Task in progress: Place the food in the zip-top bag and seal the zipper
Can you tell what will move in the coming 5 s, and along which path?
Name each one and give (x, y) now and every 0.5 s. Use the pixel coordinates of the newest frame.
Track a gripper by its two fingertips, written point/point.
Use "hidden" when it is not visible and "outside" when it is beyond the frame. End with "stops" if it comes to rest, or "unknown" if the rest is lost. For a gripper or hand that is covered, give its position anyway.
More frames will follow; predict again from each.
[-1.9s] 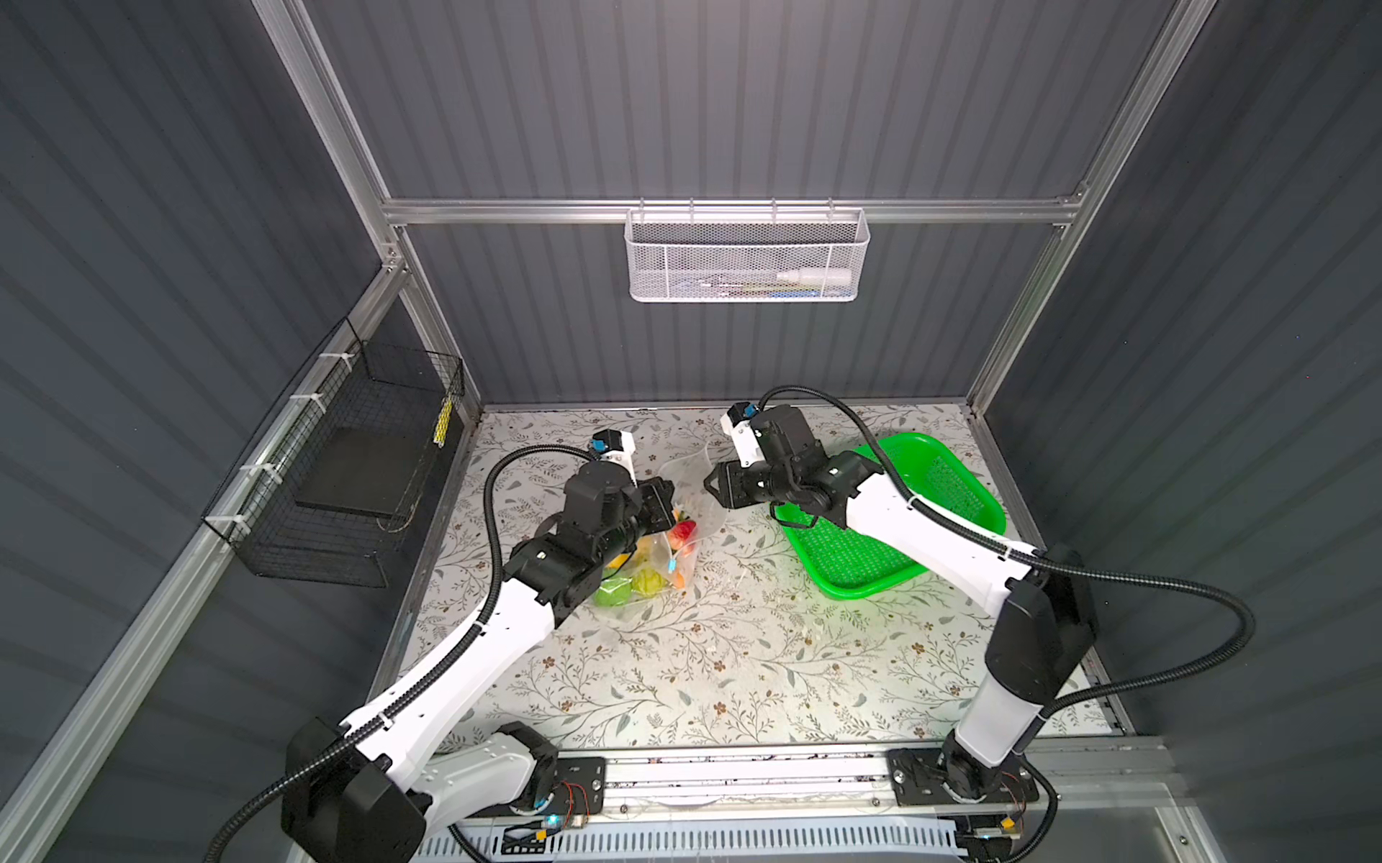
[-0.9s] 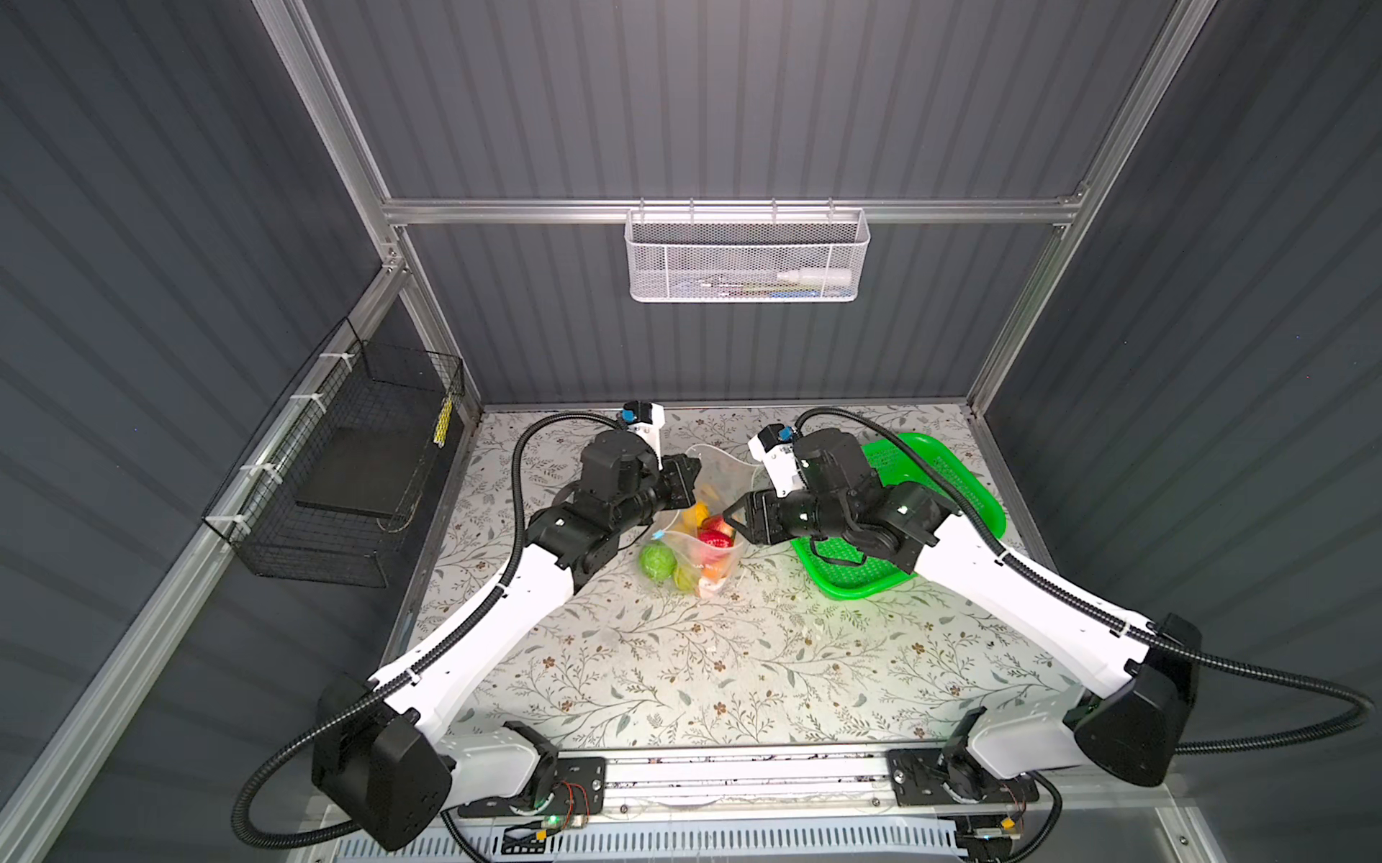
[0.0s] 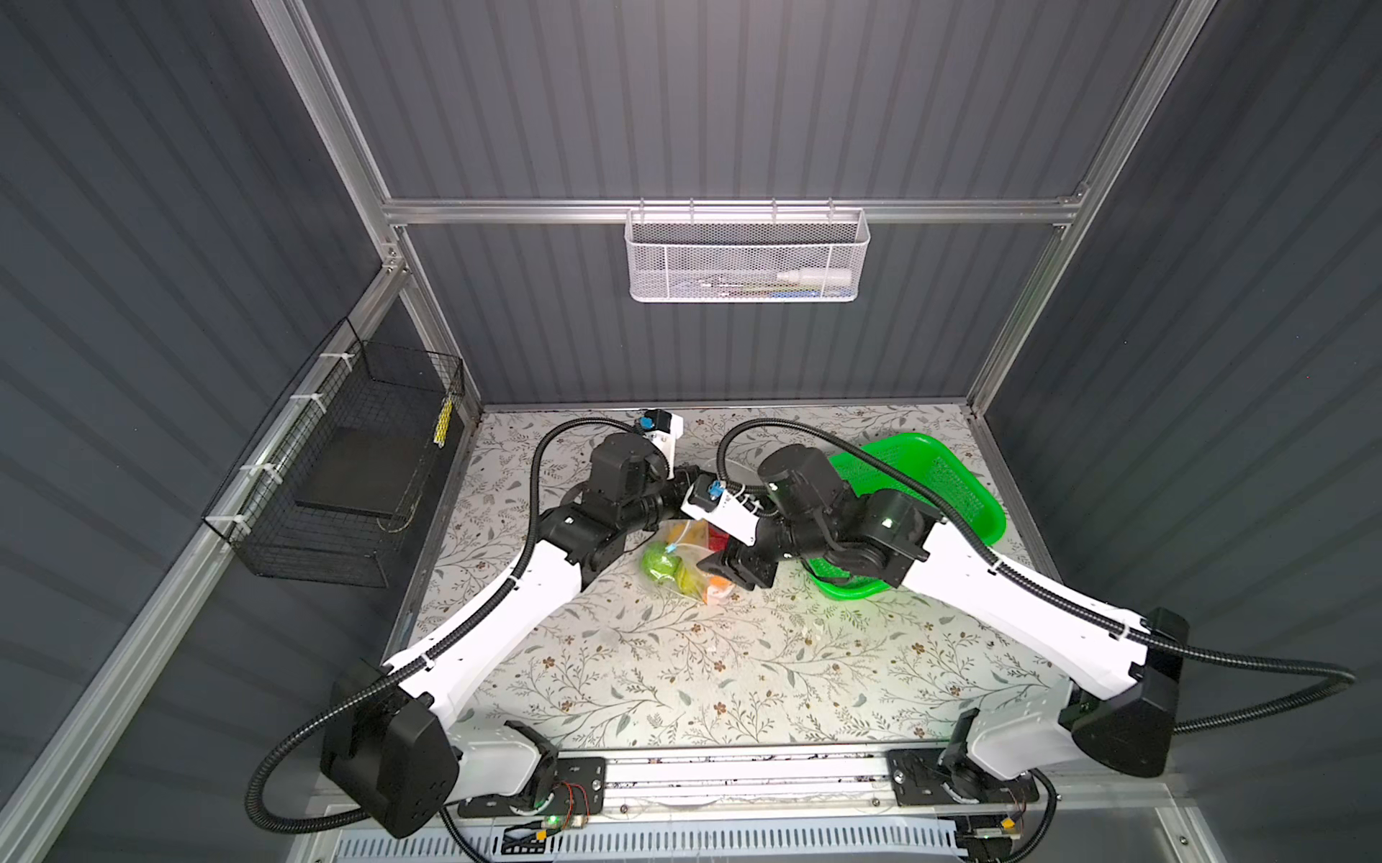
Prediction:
clear zip-top bag with fruit: (689, 539) (687, 539) (683, 542) (690, 529) (703, 517) (706, 514) (707, 522) (710, 532) (718, 536) stops
robot's left gripper: (714, 478)/(715, 478) (714, 478)/(715, 478) (669, 469)/(719, 468) (624, 444)/(673, 447) (668, 457)/(695, 469) (690, 464)/(692, 465) (687, 458)/(688, 458) (689, 458)/(690, 458) (689, 471)/(690, 471) stops
robot's right gripper: (697, 563)/(710, 527) (690, 563)/(694, 547) (683, 546)/(683, 546) (702, 488)/(702, 488) (708, 466)/(708, 466) (710, 465)/(710, 465) (711, 464)/(711, 464) (702, 476)/(704, 475) (721, 465)/(740, 439) (701, 464)/(707, 445) (687, 470)/(690, 453)

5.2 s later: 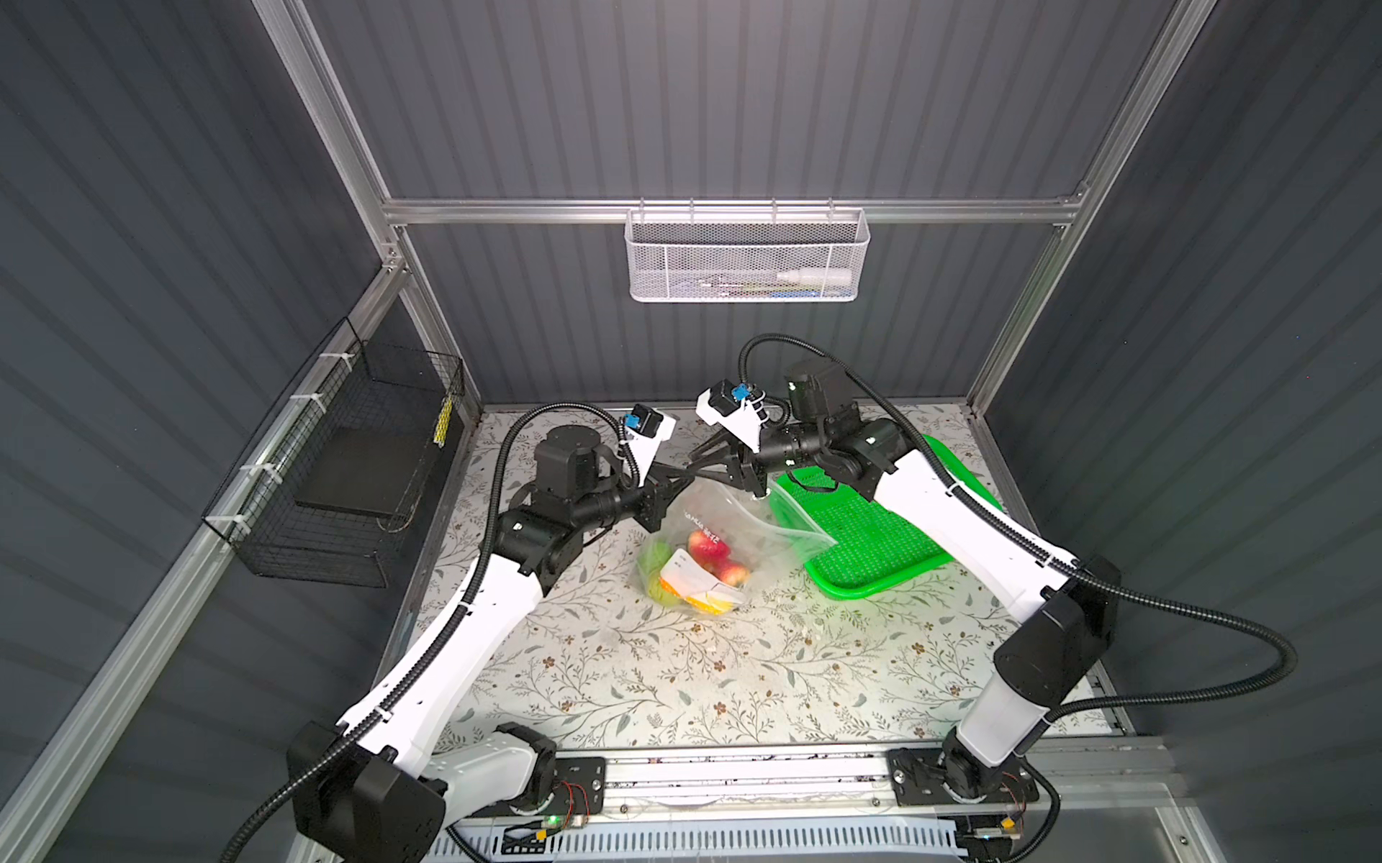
clear zip-top bag with fruit: (721, 542) (721, 542) (713, 542) (705, 542) (700, 541) (700, 539) (702, 539) (702, 537) (697, 533) (697, 533) (706, 516)
robot's left gripper: (694, 476)/(695, 477) (691, 477)/(692, 477) (687, 475)/(688, 476) (670, 470)/(671, 470) (650, 464)/(651, 464) (650, 464)/(651, 464) (651, 465)/(652, 465) (651, 465)/(653, 465) (644, 460)/(645, 461) stops
robot's right gripper: (688, 470)/(690, 459) (690, 471)/(691, 468) (706, 481)/(707, 478) (741, 508)/(742, 505) (769, 528)/(771, 526) (795, 537)/(797, 534) (798, 534)/(800, 532) (797, 534)/(805, 524) (774, 522)/(806, 500) (765, 532)/(771, 529) (768, 509)/(768, 509)

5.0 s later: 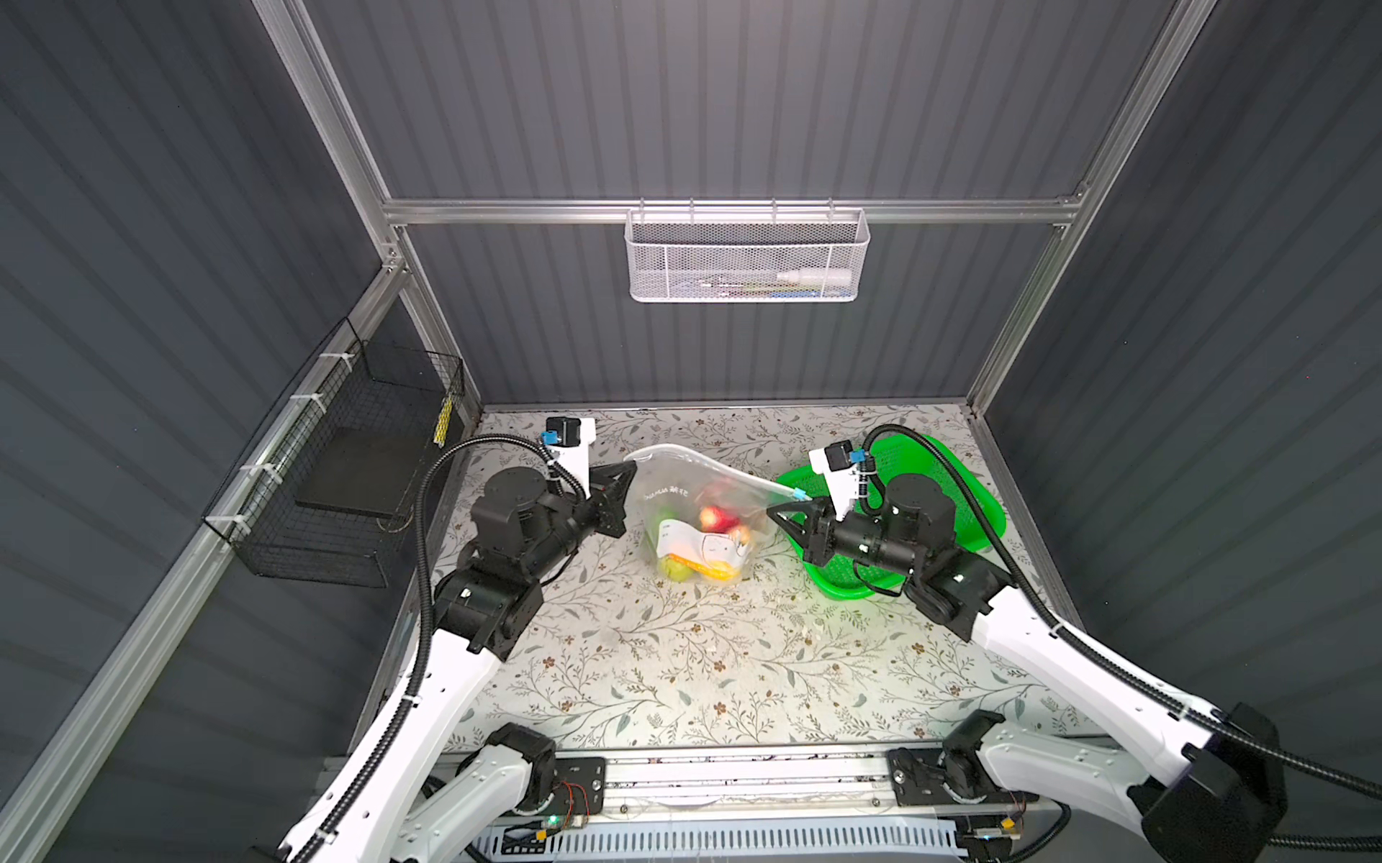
clear zip-top bag with fruit: (706, 516) (694, 568) (696, 568) (688, 528) stops
robot's left gripper: (635, 466)/(636, 466) (628, 496)/(629, 496) (610, 527)/(646, 518) (575, 513)/(628, 498) (557, 513)/(614, 496) (511, 532)/(569, 509) (498, 557)/(553, 533) (488, 559)/(541, 536) (506, 547)/(559, 532) (513, 535)/(566, 522) (501, 546)/(555, 529)
robot's right gripper: (768, 509)/(768, 509) (763, 551)/(763, 551) (761, 520)/(761, 520) (731, 456)/(731, 456) (725, 447)/(751, 442) (825, 455)/(864, 447) (876, 522)/(923, 520) (881, 512)/(931, 510) (887, 503)/(940, 503) (903, 506)/(955, 509) (903, 503)/(955, 507)

